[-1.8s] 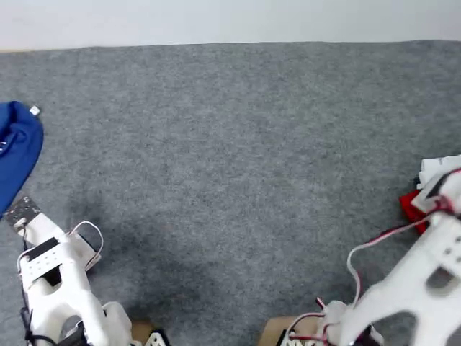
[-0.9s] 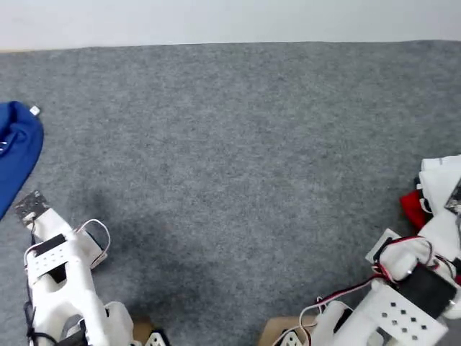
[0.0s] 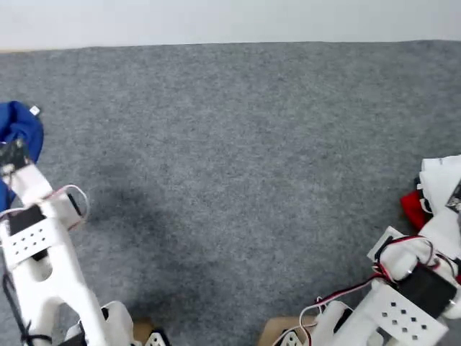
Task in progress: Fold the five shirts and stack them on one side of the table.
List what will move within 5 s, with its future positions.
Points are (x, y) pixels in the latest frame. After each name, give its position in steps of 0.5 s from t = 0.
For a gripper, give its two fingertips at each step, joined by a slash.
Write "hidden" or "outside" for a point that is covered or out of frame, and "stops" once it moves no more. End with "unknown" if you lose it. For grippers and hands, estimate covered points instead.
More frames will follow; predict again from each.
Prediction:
blue T-shirt with white print: (12, 151) (12, 151) (12, 151) (12, 151) (12, 151) (13, 151) (49, 158) (85, 163) (120, 166) (155, 169) (174, 185)
left gripper: (37, 222)/(47, 218) outside outside outside outside outside (74, 108)/(82, 107) (112, 116)/(120, 116) (159, 125)/(167, 128) (207, 135)/(214, 139) (184, 192)/(199, 203)

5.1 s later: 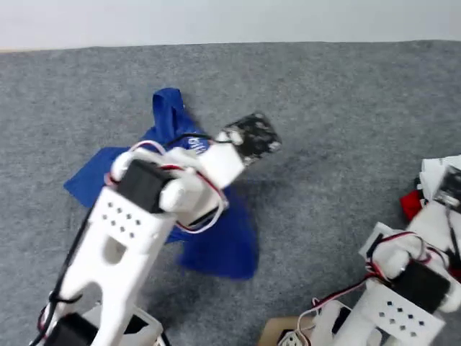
blue T-shirt with white print: (176, 189) (180, 192) (180, 192) (180, 192) (183, 191) (184, 190) (183, 190) (183, 190) (182, 189) (183, 178) (186, 179)
left gripper: (176, 205)/(193, 218) (105, 189)/(127, 193) (11, 205)/(35, 196) outside outside outside outside outside outside outside outside
right gripper: (393, 260)/(403, 267) (352, 234)/(365, 236) (276, 187)/(295, 180) (223, 200)/(238, 190) (252, 196)/(259, 193) (241, 200)/(252, 193) (190, 229)/(205, 218) (186, 241)/(197, 232) (191, 229)/(198, 223) (213, 191)/(222, 186) (227, 178)/(235, 173)

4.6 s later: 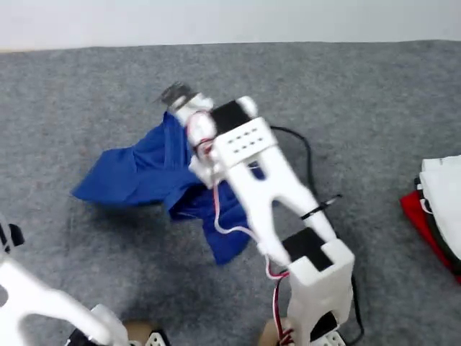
blue T-shirt with white print: (184, 176) (186, 180) (189, 184) (197, 183) (210, 175) (216, 172) (219, 173) (221, 173) (222, 173) (219, 170) (215, 164)
left gripper: outside outside outside (50, 243)/(74, 236) (140, 217)/(169, 222) (215, 210)/(239, 221) (258, 213)/(276, 230) (267, 220)/(283, 240) (267, 228)/(282, 250) (241, 199)/(250, 208) (193, 149)/(201, 154)
right gripper: (218, 182)/(228, 177) (229, 177)/(237, 172) (239, 172)/(247, 168) (271, 158)/(279, 156) (321, 144)/(329, 144) (342, 147)/(350, 147) (349, 149)/(357, 150) (352, 150)/(360, 152) stops

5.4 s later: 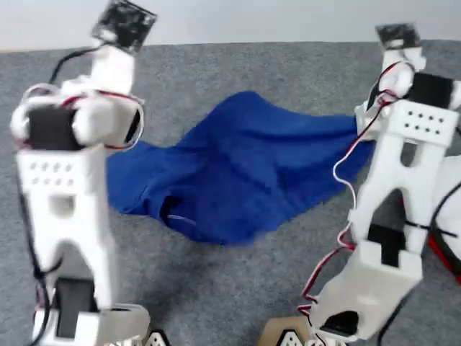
blue T-shirt with white print: (232, 169) (242, 176) (237, 180) stops
left gripper: (110, 133)/(120, 135) (92, 117)/(107, 116) (171, 172)/(186, 180) (213, 173)/(228, 183) (219, 172)/(234, 182) (218, 175)/(233, 185) (217, 178)/(232, 189) (217, 180)/(231, 191) (217, 182)/(228, 190) (217, 182)/(225, 190) (217, 175)/(224, 180)
right gripper: (367, 133)/(376, 135) (380, 122)/(389, 124) (362, 144)/(370, 145) (357, 150)/(365, 151) stops

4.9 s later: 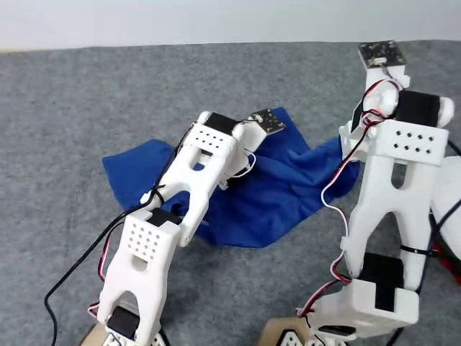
blue T-shirt with white print: (235, 181) (233, 178) (210, 141) (202, 139) (198, 224) (202, 254) (205, 207) (221, 182) (221, 174) (224, 161) (226, 171)
left gripper: (216, 182)/(223, 187) (221, 150)/(228, 154) (170, 74)/(179, 80) (61, 53)/(73, 61) outside outside (79, 97)/(89, 107) (123, 74)/(132, 81) (127, 57)/(136, 64) (134, 43)/(143, 49) (136, 71)/(144, 77)
right gripper: (357, 150)/(365, 151) (357, 150)/(365, 151) (375, 144)/(385, 146) (414, 146)/(426, 149) (437, 186)/(448, 191) (434, 203)/(447, 208) (390, 165)/(401, 168) (373, 124)/(382, 125) (356, 102)/(364, 103) (342, 82)/(350, 82) (333, 99)/(341, 99)

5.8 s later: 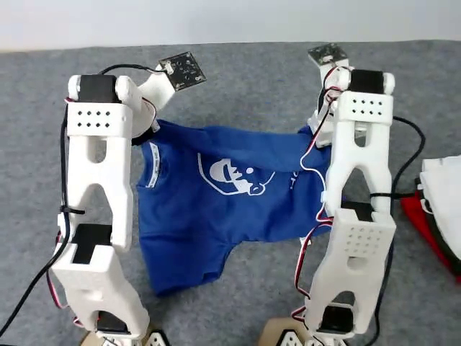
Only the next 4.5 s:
blue T-shirt with white print: (230, 195) (229, 201) (228, 207) (227, 210) stops
left gripper: (138, 132)/(143, 138) (141, 178)/(145, 184) (147, 224)/(150, 231) (154, 248)/(155, 256) (159, 261)/(158, 275) (122, 227)/(130, 247) (103, 187)/(123, 196) (115, 171)/(139, 175) (133, 161)/(158, 163) (145, 154)/(171, 157)
right gripper: (321, 141)/(328, 141) (321, 160)/(329, 161) (321, 189)/(329, 190) (324, 199)/(333, 201) (326, 201)/(339, 206) (330, 197)/(348, 201) (320, 179)/(339, 181) (316, 161)/(335, 163) (321, 148)/(341, 150) (346, 151)/(363, 155)

